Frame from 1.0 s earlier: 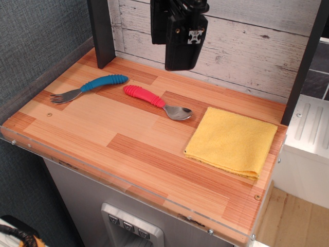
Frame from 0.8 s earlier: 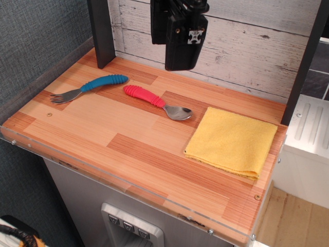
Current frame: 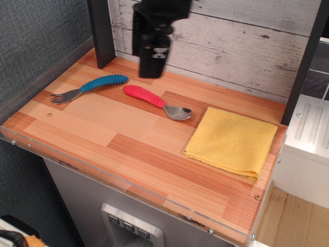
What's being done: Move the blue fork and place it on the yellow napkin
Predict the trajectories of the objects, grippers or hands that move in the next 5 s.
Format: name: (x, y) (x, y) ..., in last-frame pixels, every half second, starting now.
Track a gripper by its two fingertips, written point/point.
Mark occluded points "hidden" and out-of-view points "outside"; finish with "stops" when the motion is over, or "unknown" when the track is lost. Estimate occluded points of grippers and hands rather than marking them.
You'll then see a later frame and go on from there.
blue-handled fork: (90, 88) (90, 88) (90, 88) (90, 88) (90, 88) (90, 88) (90, 89) (84, 71) (88, 58) (118, 77) (163, 108)
black robot gripper: (141, 56)/(150, 77) (106, 53)/(114, 75) (88, 60)/(100, 79) (92, 65)/(102, 83) (93, 70)/(102, 86) (96, 76)/(102, 89) (98, 82)/(103, 92) (94, 65)/(100, 75) (96, 50)/(105, 62) (125, 67)/(141, 75) (165, 94)/(184, 102)

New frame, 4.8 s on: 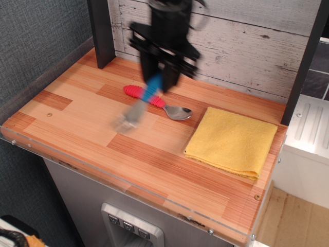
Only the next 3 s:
blue-handled fork: (145, 97) (190, 125) (215, 152) (222, 165) (225, 174) stops
black robot gripper: (150, 83)/(168, 90) (188, 112)/(209, 119) (210, 138)/(231, 146) (215, 151)/(237, 158) (213, 157)/(242, 166) (200, 150)/(241, 164) (192, 133)/(232, 150)

